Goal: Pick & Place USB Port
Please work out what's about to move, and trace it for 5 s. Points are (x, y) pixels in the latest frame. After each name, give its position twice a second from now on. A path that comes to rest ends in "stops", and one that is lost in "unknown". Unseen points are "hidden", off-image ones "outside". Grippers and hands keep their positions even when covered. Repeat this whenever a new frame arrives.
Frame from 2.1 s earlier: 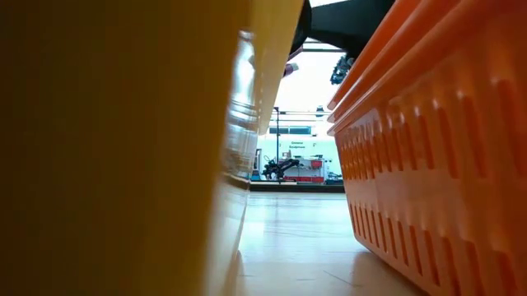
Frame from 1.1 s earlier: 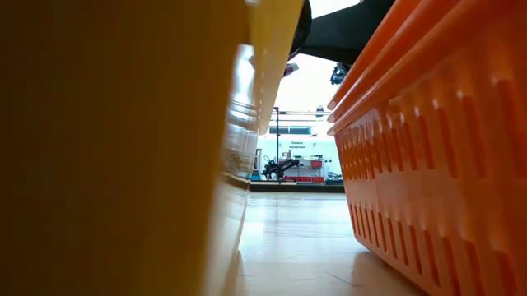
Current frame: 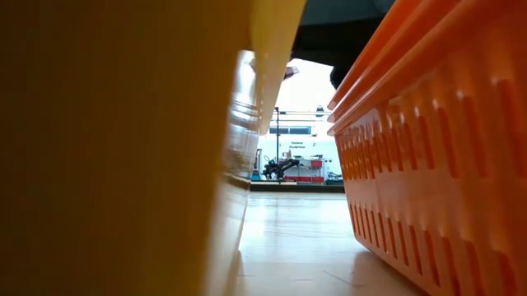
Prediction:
yellow plastic bin: (124, 141) (151, 143) (186, 145) stops

